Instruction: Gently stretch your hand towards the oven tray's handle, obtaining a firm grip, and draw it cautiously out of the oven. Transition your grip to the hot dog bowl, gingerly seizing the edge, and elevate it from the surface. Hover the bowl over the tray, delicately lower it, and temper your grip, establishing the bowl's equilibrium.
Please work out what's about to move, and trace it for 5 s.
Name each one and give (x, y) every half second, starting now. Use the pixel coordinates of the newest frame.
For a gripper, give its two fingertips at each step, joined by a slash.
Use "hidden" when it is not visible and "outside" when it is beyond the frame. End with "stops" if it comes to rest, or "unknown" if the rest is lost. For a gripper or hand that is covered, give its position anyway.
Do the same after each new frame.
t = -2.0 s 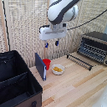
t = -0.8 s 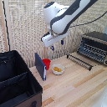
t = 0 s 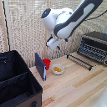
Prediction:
gripper: (66, 41)/(60, 48) (70, 39)/(65, 47) (76, 37)/(71, 45) (82, 37)/(77, 45) (85, 39)/(81, 46) (88, 41)/(83, 48) (91, 44)/(86, 51) (93, 46)/(88, 52) (93, 47)/(89, 54) (92, 48)/(89, 52) (92, 48)/(92, 48)

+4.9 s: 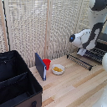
dark metal oven tray: (99, 47) (99, 47) (96, 48) (93, 49) stops
gripper: (92, 48)/(91, 49) (91, 48)/(91, 49) (87, 50)/(87, 50) (83, 52)/(83, 52) (83, 50)/(80, 54) (82, 46)/(77, 52) (83, 44)/(77, 50) (84, 44)/(77, 49) (82, 46)/(74, 50) (77, 50)/(68, 53) (72, 56)/(63, 59)

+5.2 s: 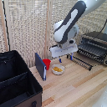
white bowl with food: (58, 70) (58, 70) (58, 70) (58, 70) (58, 70) (59, 64) (59, 57) (60, 51) (60, 43) (62, 35) (69, 32)
gripper: (71, 59)/(62, 61) (71, 63)/(62, 66) (70, 66)/(61, 68) (70, 67)/(61, 69) (68, 69)/(64, 70) (64, 67)/(63, 68) (64, 59)/(64, 59) (66, 48)/(66, 49) (66, 40)/(66, 40) (68, 34)/(68, 34) (76, 30)/(75, 30)

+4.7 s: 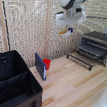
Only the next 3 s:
white bowl with food: (65, 33) (72, 31) (79, 30) (84, 36) (87, 41) (88, 44) (89, 46)
gripper: (71, 32)/(70, 32) (79, 30)/(78, 30) (86, 30)/(85, 30) (92, 35)/(91, 35) (95, 42)/(95, 41) (96, 45)/(96, 45) (96, 47)/(95, 46)

